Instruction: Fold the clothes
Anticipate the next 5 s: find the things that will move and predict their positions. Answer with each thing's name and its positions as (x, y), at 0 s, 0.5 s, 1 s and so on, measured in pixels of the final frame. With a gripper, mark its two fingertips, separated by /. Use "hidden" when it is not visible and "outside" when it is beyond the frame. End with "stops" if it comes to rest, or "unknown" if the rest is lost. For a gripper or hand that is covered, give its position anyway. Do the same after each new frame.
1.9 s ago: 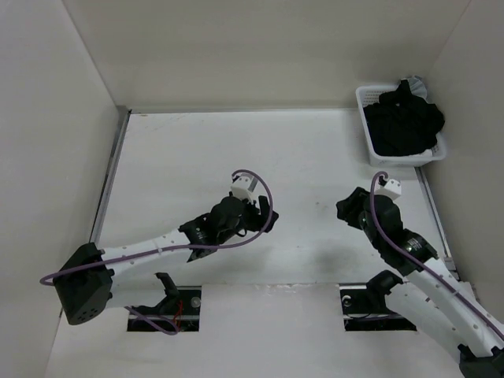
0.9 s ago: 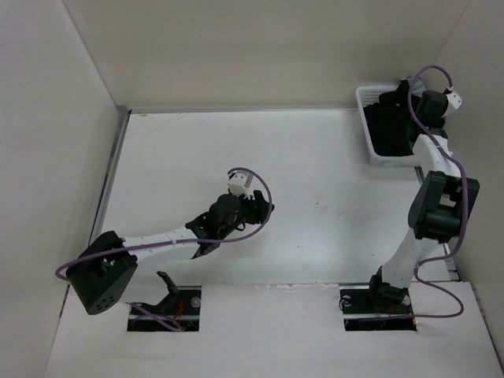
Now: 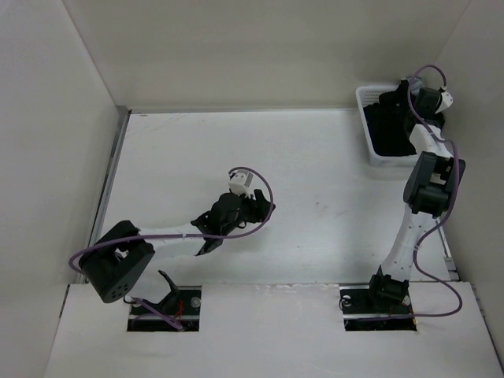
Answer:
black tank top: (402, 122) (399, 123) (380, 126) (330, 168) (267, 216) (262, 193) (262, 193) (262, 193) (264, 155) (265, 154) (267, 197)
robot's left gripper: (260, 202)/(274, 205) (258, 200)/(271, 202) (246, 185)/(259, 186) (213, 172)/(226, 169) (215, 185)/(228, 182) (220, 208)/(231, 206) (228, 213)/(238, 211) (236, 214)/(239, 213) (221, 180)/(222, 180) (191, 133)/(192, 132) (213, 219)/(215, 218)
robot's right gripper: (401, 112)/(407, 119) (400, 114)/(400, 114) (404, 40)/(404, 40) (388, 53)/(388, 53) (268, 92)/(268, 92) (299, 117)/(299, 117) (285, 218)/(293, 219) (271, 240)/(277, 241) (275, 203)/(275, 203) (293, 139)/(293, 139) (296, 238)/(305, 240)

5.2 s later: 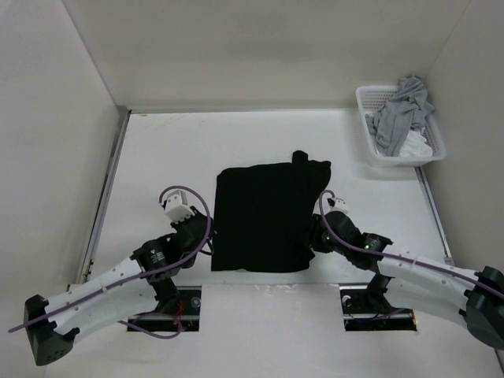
black tank top: (268, 214) (268, 214) (268, 214) (268, 214) (264, 204) (263, 205) (263, 204) (264, 203) (263, 201) (268, 190) (271, 179)
robot's left gripper: (207, 219)/(211, 218) (210, 255)/(219, 253) (205, 267)/(214, 264) (214, 262)/(216, 261) (181, 204)/(183, 203) (185, 198)/(187, 196) (190, 207)/(191, 206) (196, 210)/(198, 208) (198, 208)/(200, 207) (187, 174)/(189, 172) (65, 103)/(65, 102)
robot's right gripper: (297, 238)/(307, 240) (303, 232)/(307, 233) (296, 225)/(301, 226) (295, 222)/(302, 223) (303, 230)/(311, 232) (297, 212)/(298, 212) (302, 216)/(307, 218) (296, 254)/(304, 255) (294, 254)/(295, 255) (316, 196)/(316, 196) (433, 93)/(433, 93)

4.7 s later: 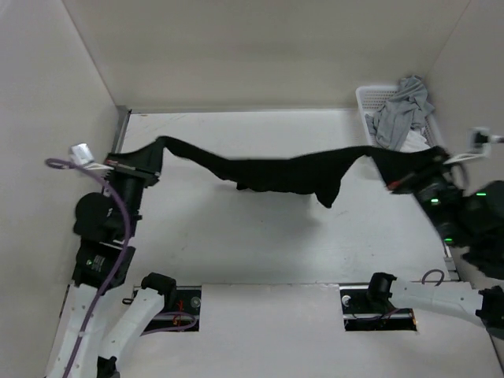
black tank top: (280, 171) (266, 183) (253, 183) (243, 115) (242, 121) (245, 190) (242, 183) (242, 159) (243, 154) stops
robot's left gripper: (161, 140)/(162, 138) (56, 99)/(57, 98) (163, 110)/(165, 108) (137, 38)/(138, 36) (164, 141)/(165, 139) (175, 215)/(176, 214) (171, 180)/(172, 179) (179, 123)/(185, 113) (175, 191)/(181, 182) (182, 187)/(185, 180) (183, 184)/(184, 182)
robot's right gripper: (368, 144)/(368, 144) (410, 93)/(410, 93) (331, 88)/(331, 88) (336, 22)/(336, 22) (320, 148)/(320, 148) (306, 252)/(306, 252) (309, 182)/(309, 182) (302, 106)/(309, 111) (298, 174)/(298, 174) (300, 183)/(306, 186) (303, 187)/(310, 192)

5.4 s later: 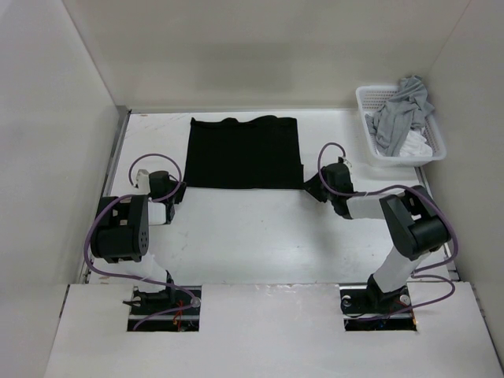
black tank top: (243, 154) (243, 154) (245, 157) (247, 186) (246, 218) (246, 200) (247, 184) (246, 189) (247, 191) (254, 192) (270, 193)
robot's left gripper: (184, 185)/(185, 183) (185, 185)/(185, 182) (185, 184)/(185, 182) (162, 151)/(163, 149) (162, 166)/(163, 164) (188, 152)/(189, 150) (184, 164)/(185, 163) (178, 180)/(179, 178) (180, 188)/(181, 183) (212, 189)/(215, 185) (224, 187)/(227, 184)
robot's right gripper: (303, 185)/(307, 188) (302, 184)/(304, 186) (301, 187)/(301, 187) (327, 167)/(327, 167) (335, 179)/(335, 179) (313, 154)/(313, 154) (322, 164)/(322, 164) (311, 214)/(311, 214) (306, 206)/(314, 211) (308, 201)/(308, 201) (319, 174)/(319, 174)

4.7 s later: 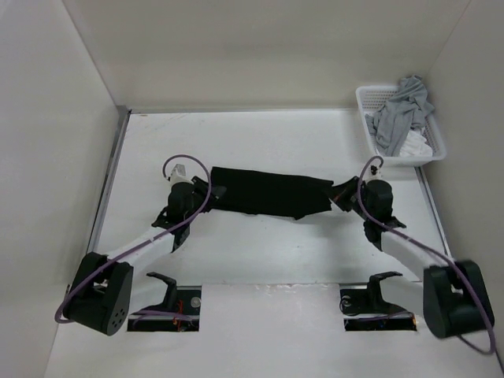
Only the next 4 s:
robot's left gripper: (221, 191)/(224, 187) (221, 187)/(224, 184) (206, 186)/(209, 182) (245, 189)/(248, 186) (243, 201)/(246, 199) (238, 197)/(243, 193) (212, 184)/(223, 178) (198, 201)/(209, 193) (201, 201)/(212, 195)
robot's right gripper: (323, 189)/(323, 189) (288, 169)/(288, 169) (234, 180)/(241, 179) (256, 174)/(256, 174) (250, 175)/(250, 175) (247, 159)/(247, 159) (277, 145)/(286, 148) (332, 175)/(343, 183) (336, 176)/(347, 185)

